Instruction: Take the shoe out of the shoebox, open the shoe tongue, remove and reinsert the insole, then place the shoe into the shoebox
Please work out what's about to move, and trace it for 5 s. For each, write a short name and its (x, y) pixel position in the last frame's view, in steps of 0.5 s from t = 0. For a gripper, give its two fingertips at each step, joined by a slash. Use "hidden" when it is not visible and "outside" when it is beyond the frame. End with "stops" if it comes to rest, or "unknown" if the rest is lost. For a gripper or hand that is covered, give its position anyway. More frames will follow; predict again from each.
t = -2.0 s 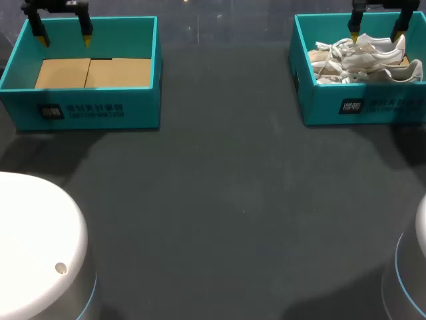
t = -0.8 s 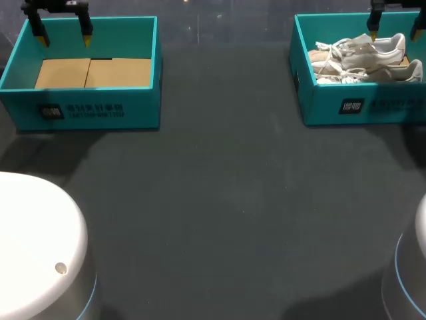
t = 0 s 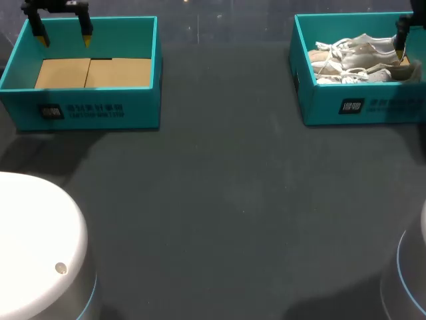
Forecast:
white sneaker: (368, 83) (368, 83) (368, 83) (368, 83) (367, 82) (367, 82) (367, 75) (369, 59) (370, 42) (368, 29) (358, 23)
robot's right gripper: (400, 60)/outside (404, 68)/outside (406, 74)/outside (403, 82)/outside (405, 85)/(425, 84) (410, 84)/(418, 83) (412, 79)/(420, 78) (422, 74)/outside outside outside outside

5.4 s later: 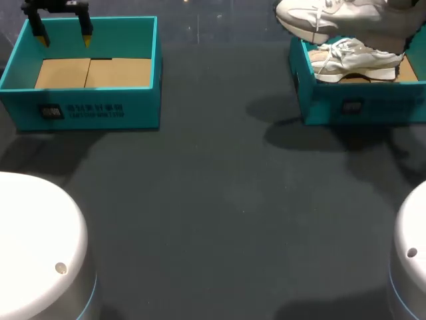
white sneaker: (351, 18) (301, 65) (289, 85) (262, 128) (246, 155) (235, 177) (225, 195) (222, 201) (222, 209) stops
robot's right gripper: (420, 20)/(425, 19) (369, 66)/(374, 67) (361, 87)/(367, 87) (339, 125)/(344, 125) (308, 160)/(313, 159) (298, 177)/(303, 177) (291, 187)/(295, 186) (288, 194)/(292, 193) (287, 200)/(291, 200) (279, 201)/(295, 199) (264, 191)/(301, 184)

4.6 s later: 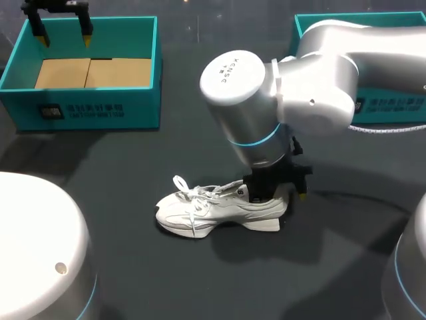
robot's right gripper: (276, 201)/(297, 198) (264, 188)/(302, 179) (281, 182)/(318, 171) (299, 185)/(331, 166) (320, 198)/(335, 172) (338, 200)/(332, 172) (343, 212)/(337, 181) (346, 209)/(343, 179) (341, 219)/(339, 188) (333, 218)/(331, 187) (325, 222)/(323, 191)

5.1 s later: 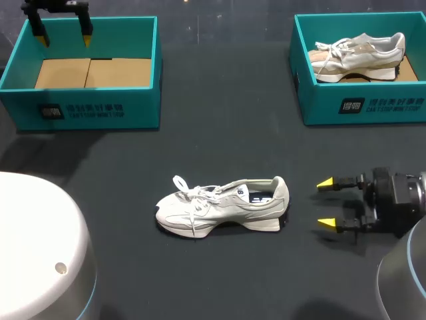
robot's right gripper: (319, 223)/(318, 192) (299, 223)/(299, 193) (285, 222)/(284, 192) (276, 222)/(275, 192) (267, 223)/(266, 193) (262, 223)/(260, 193) (260, 223)/(257, 193) (260, 223)/(255, 193) (257, 223)/(252, 195) stops

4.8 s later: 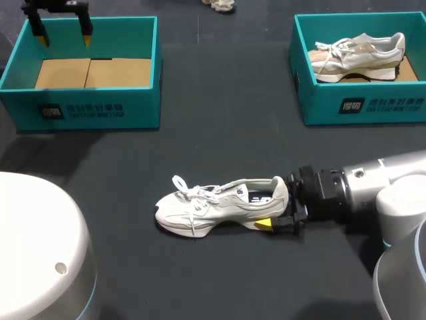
robot's left gripper: (51, 45)/(86, 45) (54, 48)/(90, 46) (86, 71)/(124, 72) (87, 73)/(127, 75) (130, 119)/(171, 121) (176, 147)/(216, 152) (189, 146)/(230, 153) (200, 164)/(241, 172) (216, 183)/(255, 190) (216, 187)/(252, 194) (211, 192)/(244, 201)

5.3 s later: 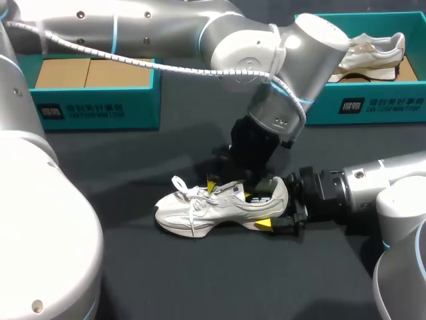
robot's left gripper: (210, 191)/(235, 199) (215, 192)/(229, 196) (216, 194)/(217, 194) (184, 195)/(185, 195) (162, 202)/(176, 203) (143, 206)/(178, 209) (154, 176)/(189, 181) (194, 147)/(217, 157) (226, 154)/(226, 154) (230, 178)/(230, 178) (234, 189)/(234, 189)

